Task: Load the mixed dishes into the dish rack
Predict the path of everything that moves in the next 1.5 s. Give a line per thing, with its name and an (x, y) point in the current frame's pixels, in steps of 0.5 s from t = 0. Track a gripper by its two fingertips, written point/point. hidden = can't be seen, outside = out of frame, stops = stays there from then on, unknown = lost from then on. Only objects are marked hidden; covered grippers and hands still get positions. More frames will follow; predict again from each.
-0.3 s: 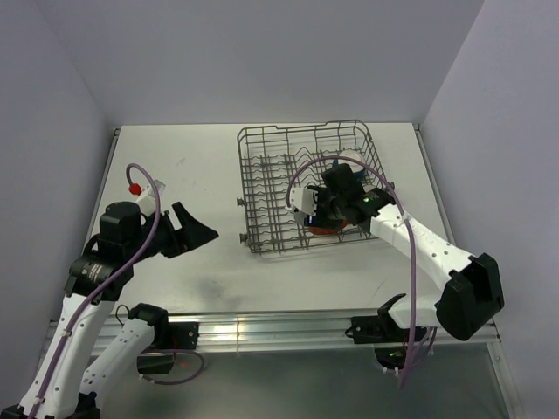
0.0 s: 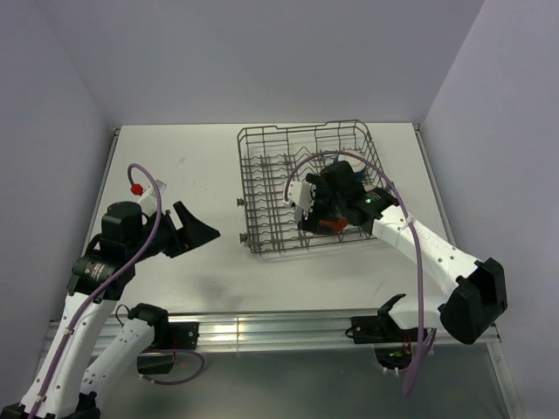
robot's left gripper: (201, 239)/(218, 232) (202, 232)/(219, 223) (218, 226)/(228, 215) (224, 244)/(225, 230)
robot's right gripper: (314, 223)/(319, 193) (301, 195)/(327, 177) (320, 218)/(343, 214) (335, 235)/(348, 241)

